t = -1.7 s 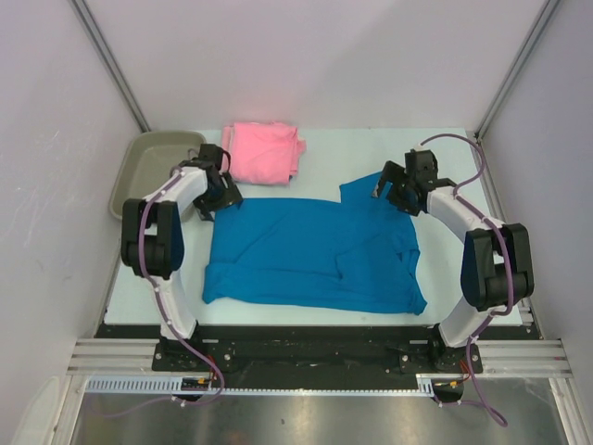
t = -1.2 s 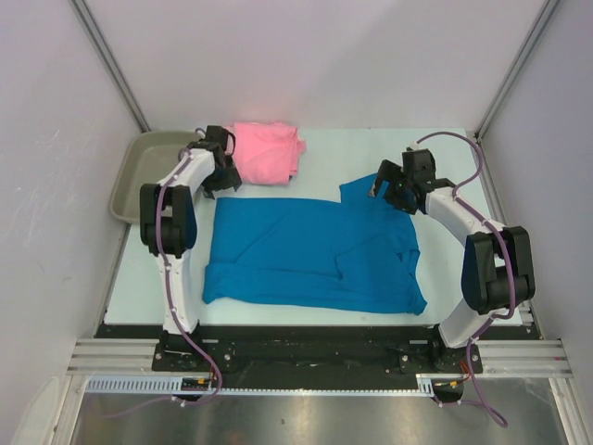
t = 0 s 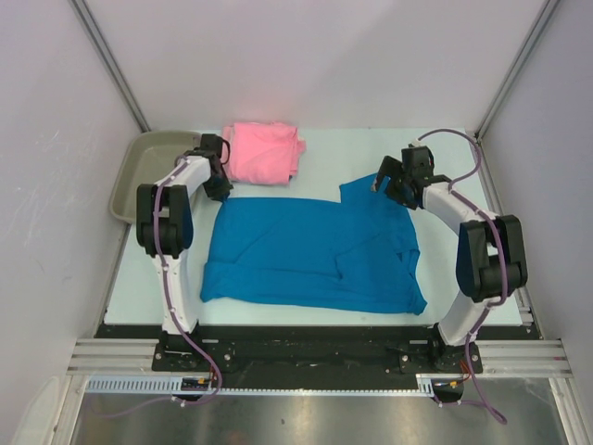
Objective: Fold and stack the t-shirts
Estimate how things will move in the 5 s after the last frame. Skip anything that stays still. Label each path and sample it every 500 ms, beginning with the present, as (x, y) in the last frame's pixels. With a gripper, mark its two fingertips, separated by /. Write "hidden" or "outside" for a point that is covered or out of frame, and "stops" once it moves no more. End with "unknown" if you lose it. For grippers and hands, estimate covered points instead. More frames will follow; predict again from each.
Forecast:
blue t-shirt: (321, 250) (321, 250) (321, 250) (321, 250) (321, 250) (320, 248) (319, 254) (317, 267) (315, 273) stops
robot's left gripper: (222, 201)/(224, 200) (223, 201)/(223, 201) (224, 201)/(224, 201) (225, 201)/(225, 201) (225, 202)/(225, 202) (218, 193)/(218, 193) (211, 213)/(211, 213) (202, 231)/(202, 231) (194, 255)/(222, 242) (205, 237)/(233, 224) (211, 243)/(238, 231)
robot's right gripper: (373, 189)/(398, 200) (377, 168)/(400, 180) (372, 167)/(392, 176) (376, 173)/(387, 177) (381, 175)/(381, 175) (393, 162)/(393, 162) (414, 183)/(414, 183) (417, 229)/(417, 229) (399, 272)/(423, 283) (383, 255)/(416, 266) (405, 232)/(425, 243)

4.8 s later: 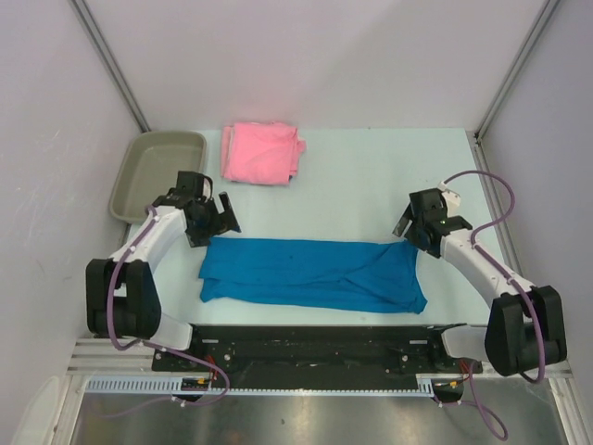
blue t-shirt: (314, 273) (314, 273) (314, 273) (315, 274) (315, 274) (315, 274) (315, 274) (314, 274) (313, 274) (312, 271) (314, 248)
robot's left gripper: (211, 242)/(239, 230) (210, 243)/(238, 231) (211, 255)/(238, 243) (209, 258)/(236, 244) (208, 257)/(235, 244) (213, 239)/(240, 226) (217, 251)/(245, 240) (215, 253)/(244, 243) (232, 247)/(237, 244) (236, 244)/(236, 244) (236, 230)/(236, 230)
robot's right gripper: (402, 233)/(427, 247) (400, 234)/(416, 243) (402, 239)/(406, 241) (422, 249)/(422, 249) (419, 246)/(438, 257) (387, 237)/(408, 248) (386, 245)/(407, 256) (394, 253)/(414, 264) (404, 257)/(404, 257) (405, 256)/(405, 256) (402, 236)/(402, 236)

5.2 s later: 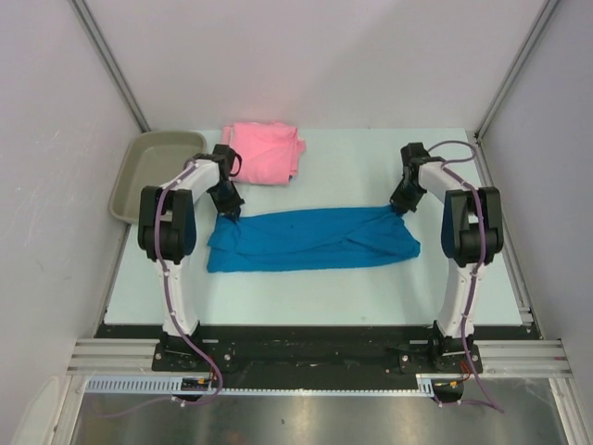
blue t-shirt: (314, 240) (310, 219) (310, 223) (310, 227) (310, 226) (310, 226) (310, 226) (310, 226) (310, 226) (311, 228) (319, 237)
robot's left gripper: (236, 221)/(236, 221) (239, 227)/(239, 227) (263, 252)/(263, 252) (232, 262)/(261, 249) (224, 229)/(255, 218) (200, 237)/(230, 221) (198, 245)/(228, 230) (196, 245)/(225, 229) (195, 247)/(224, 231) (194, 249)/(223, 234) (200, 258)/(228, 243)
robot's right gripper: (397, 214)/(397, 214) (369, 168)/(369, 168) (347, 164)/(347, 164) (344, 150)/(368, 159) (333, 180)/(364, 183) (282, 277)/(311, 281) (261, 290)/(287, 300) (246, 288)/(264, 297) (255, 294)/(260, 297) (265, 296)/(265, 296) (312, 319)/(312, 319)

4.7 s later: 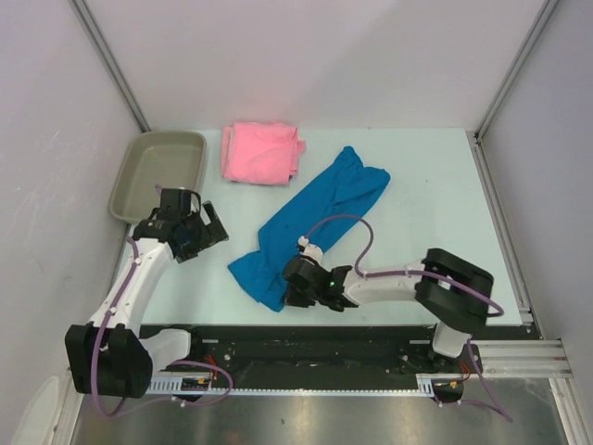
blue t-shirt: (311, 229) (324, 243) (327, 246) (327, 247) (327, 247) (326, 246) (325, 244) (326, 240) (327, 235) stops
robot's left gripper: (197, 253)/(225, 237) (202, 259)/(229, 244) (215, 257)/(243, 244) (234, 250)/(263, 239) (235, 248)/(264, 237) (237, 247)/(265, 237) (236, 247)/(265, 237) (235, 241)/(264, 231) (237, 242)/(266, 232) (245, 241)/(273, 230) (245, 241)/(273, 230)
robot's right gripper: (283, 300)/(283, 300) (334, 332)/(334, 332) (330, 303)/(362, 306) (372, 212)/(396, 230) (367, 194)/(388, 211) (359, 176)/(375, 191) (360, 180)/(360, 180) (354, 156)/(361, 163) (354, 158)/(382, 161) (323, 167)/(348, 160) (328, 180)/(341, 173)

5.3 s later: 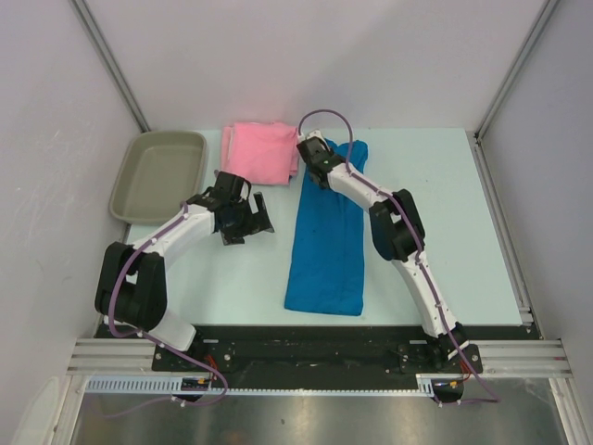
robot's left gripper: (245, 241)/(272, 230) (244, 242)/(272, 231) (244, 243)/(272, 232) (244, 243)/(272, 232) (243, 242)/(270, 232) (242, 242)/(270, 232) (267, 206)/(295, 198) (282, 209)/(309, 201) stops
robot's right gripper: (332, 177)/(341, 173) (335, 177)/(341, 174) (333, 178)/(339, 175) (337, 179)/(339, 178) (355, 183)/(355, 183) (361, 193)/(388, 196) (347, 150)/(375, 157) (347, 161)/(365, 165) (358, 165)/(361, 165) (367, 170)/(367, 170) (375, 170)/(392, 175)

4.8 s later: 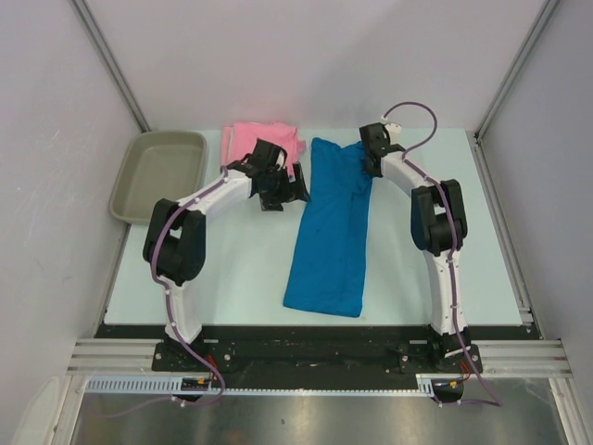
robot's left gripper: (284, 209)/(310, 201) (287, 209)/(314, 201) (290, 203)/(316, 196) (289, 204)/(316, 197) (289, 204)/(316, 197) (289, 203)/(316, 196) (296, 196)/(322, 189) (279, 221)/(306, 213) (272, 231)/(299, 223) stops
robot's right gripper: (378, 172)/(378, 172) (370, 168)/(393, 175) (345, 137)/(368, 145) (342, 155)/(364, 164) (374, 171)/(396, 182) (355, 143)/(377, 154) (337, 158)/(358, 167) (326, 189)/(351, 187) (347, 187)/(371, 187) (339, 183)/(364, 183) (338, 175)/(362, 175)

